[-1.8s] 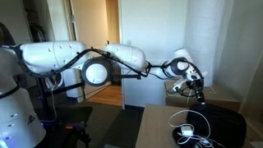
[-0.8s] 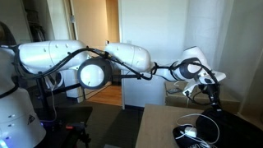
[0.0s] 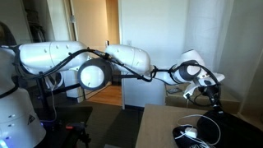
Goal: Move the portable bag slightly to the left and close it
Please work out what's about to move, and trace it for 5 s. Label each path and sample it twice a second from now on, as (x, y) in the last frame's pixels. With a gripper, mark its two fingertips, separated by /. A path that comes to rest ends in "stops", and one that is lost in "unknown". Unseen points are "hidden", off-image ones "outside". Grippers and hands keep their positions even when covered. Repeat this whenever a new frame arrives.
black portable bag: (224, 135) (224, 135) (224, 135) (224, 135) (224, 135) (221, 133) (217, 131) (216, 131) (216, 130) (218, 130) (223, 130)
white charger with cable: (194, 132) (194, 133) (194, 133) (194, 133) (194, 133) (194, 132) (194, 131) (194, 130) (194, 129) (195, 129) (198, 129)
gripper: (224, 116)/(224, 116) (226, 119)/(226, 118) (226, 119)/(226, 118) (226, 119)/(226, 118) (226, 119)/(226, 118) (219, 113)/(219, 113) (211, 107)/(211, 107) (208, 105)/(208, 105) (208, 105)/(208, 105) (211, 104)/(210, 104) (219, 104)/(219, 103)

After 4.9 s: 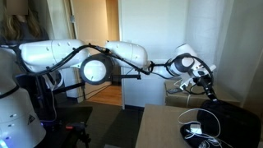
black portable bag: (223, 129) (226, 132) (228, 135) (231, 137) (230, 137) (229, 137) (224, 137) (222, 138) (222, 138) (222, 138) (220, 134)
white charger with cable: (198, 129) (199, 130) (201, 131) (203, 132) (202, 132) (201, 133) (196, 134) (195, 134) (195, 134) (194, 134) (196, 131)
gripper: (218, 104)/(218, 103) (224, 105)/(224, 105) (232, 114)/(232, 114) (238, 121)/(238, 120) (238, 120)/(237, 120) (234, 120)/(233, 120) (222, 122)/(222, 121) (219, 124)/(219, 124) (220, 125)/(219, 124) (219, 124)/(219, 123) (214, 116)/(213, 115)

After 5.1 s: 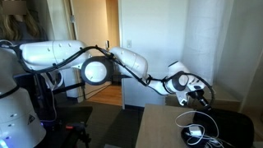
black portable bag: (219, 133) (220, 130) (220, 125) (228, 123) (236, 123) (238, 124) (238, 126) (237, 131) (236, 133) (235, 135) (233, 136)
white charger with cable: (196, 130) (198, 127) (200, 124) (209, 121) (219, 121) (222, 123) (223, 124) (222, 125) (220, 124) (217, 124) (214, 125)
gripper: (212, 112)/(211, 112) (210, 106)/(210, 105) (210, 100)/(210, 100) (216, 94)/(215, 93) (245, 92)/(244, 92) (242, 93)/(242, 93) (240, 97)/(240, 97) (235, 110)/(235, 109) (233, 115)/(232, 114) (226, 121)/(226, 120) (222, 123)/(222, 123)

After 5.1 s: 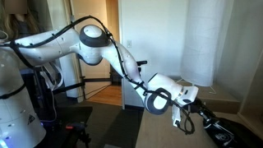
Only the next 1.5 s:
gripper: (223, 123)/(222, 123) (223, 123)/(222, 123) (220, 120)/(217, 116) (222, 122)/(213, 112)

